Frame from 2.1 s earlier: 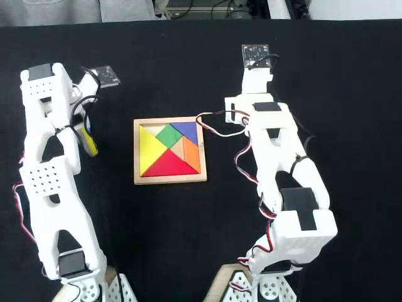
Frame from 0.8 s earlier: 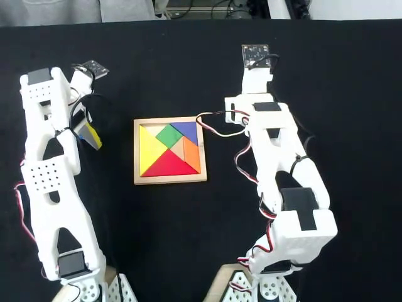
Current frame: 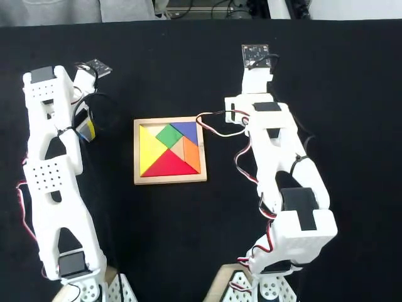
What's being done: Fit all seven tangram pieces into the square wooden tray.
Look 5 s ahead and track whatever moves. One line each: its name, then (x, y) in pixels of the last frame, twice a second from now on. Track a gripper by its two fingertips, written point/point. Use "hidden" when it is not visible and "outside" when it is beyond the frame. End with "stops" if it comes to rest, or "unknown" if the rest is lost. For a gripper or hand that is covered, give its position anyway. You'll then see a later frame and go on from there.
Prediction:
small blue triangle: (77, 133) hidden hidden hidden (153, 124) (156, 127) stops
left gripper: (73, 130)/(90, 142) (75, 130)/(92, 141) (78, 128)/(93, 139) (119, 109)/(128, 124) (146, 116)/(147, 131) (155, 121)/(154, 136) (154, 120)/(154, 139) (152, 120)/(155, 149) (150, 119)/(156, 142) (147, 119)/(154, 140) (144, 119)/(151, 138)
right gripper: (249, 116)/(255, 116) (249, 116)/(255, 116) (249, 116)/(255, 116) (249, 116)/(255, 116) (263, 113)/(269, 114) stops

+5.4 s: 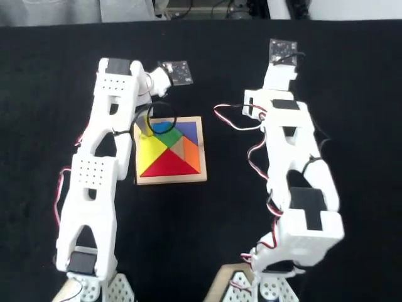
left gripper: (141, 118)/(150, 137) (128, 108)/(146, 124) (116, 98)/(141, 111) (79, 59)/(119, 58) (38, 71)/(94, 68) (26, 93)/(84, 84) (46, 119)/(97, 111) (56, 133)/(103, 125) (74, 142)/(117, 137) (85, 163)/(127, 159) (87, 185)/(123, 185)
right gripper: (266, 113)/(272, 113) (266, 113)/(272, 113) (266, 113)/(272, 113) (266, 113)/(272, 113) (270, 84)/(276, 84) (273, 76)/(279, 75) (286, 114)/(292, 114) (275, 135)/(280, 134) (282, 133)/(287, 132) (276, 145)/(281, 145) (265, 175)/(269, 175)

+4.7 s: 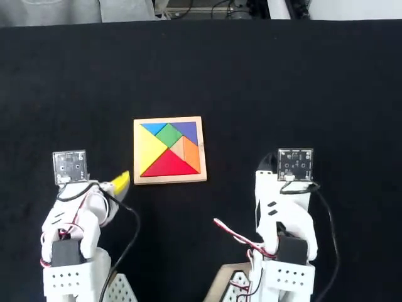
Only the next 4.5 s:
left gripper: (87, 174)/(129, 171) (86, 192)/(120, 195) (86, 196)/(98, 201) (89, 196)/(100, 201) stops
right gripper: (270, 154)/(274, 154) (261, 190)/(266, 189) (259, 205)/(263, 204) stops

